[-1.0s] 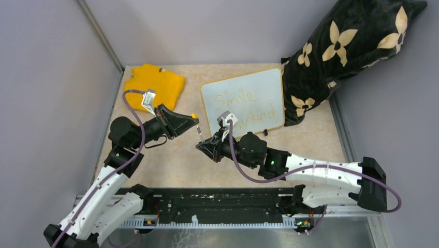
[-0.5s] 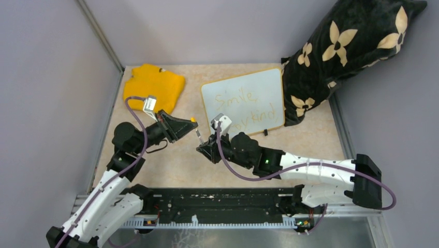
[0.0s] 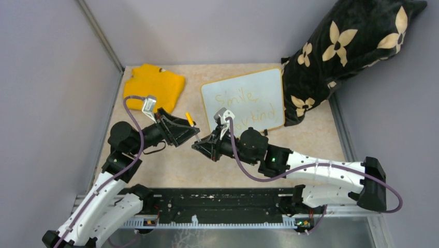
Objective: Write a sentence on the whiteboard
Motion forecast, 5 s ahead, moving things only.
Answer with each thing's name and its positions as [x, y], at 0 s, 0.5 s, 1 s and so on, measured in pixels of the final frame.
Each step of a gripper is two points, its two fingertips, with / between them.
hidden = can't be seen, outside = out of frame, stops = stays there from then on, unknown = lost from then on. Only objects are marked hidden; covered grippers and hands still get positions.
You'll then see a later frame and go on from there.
white marker with orange cap: [194, 127] [196, 129] [197, 129] [192, 131] [188, 133] [188, 133] [190, 135] [192, 138] [193, 140] stops
robot's left gripper: [195, 122]/[199, 128] [198, 127]/[200, 131] [200, 131]/[200, 131] [193, 130]/[193, 130] [188, 134]/[188, 134] [188, 132]/[188, 132] [191, 133]/[191, 133] [193, 136]/[193, 136] [194, 139]/[194, 139] stops
robot's right gripper: [193, 144]/[194, 143] [196, 145]/[196, 144] [195, 146]/[197, 144] [213, 147]/[233, 139] [233, 138]/[255, 132] [235, 138]/[258, 132] [236, 139]/[259, 132] [236, 140]/[259, 133] [241, 140]/[263, 133] [242, 136]/[264, 128] [246, 130]/[270, 121]

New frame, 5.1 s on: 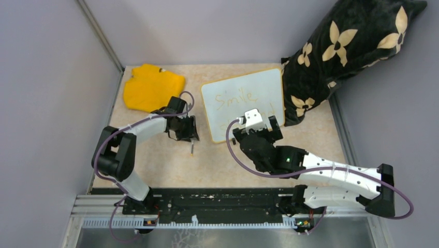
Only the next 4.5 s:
robot's left gripper: [191, 140]/[199, 139] [188, 137]/[201, 135] [186, 130]/[201, 129] [185, 120]/[199, 121] [188, 118]/[201, 121] [189, 118]/[201, 121] [190, 119]/[202, 121] [173, 85]/[190, 87] [157, 66]/[177, 60] [161, 85]/[182, 86]
robot's right gripper: [247, 130]/[270, 121] [248, 129]/[272, 120] [250, 126]/[275, 120] [242, 126]/[265, 122] [251, 132]/[272, 133] [258, 136]/[278, 138] [254, 138]/[274, 139] [249, 97]/[273, 98] [256, 63]/[285, 67] [259, 78]/[288, 75]

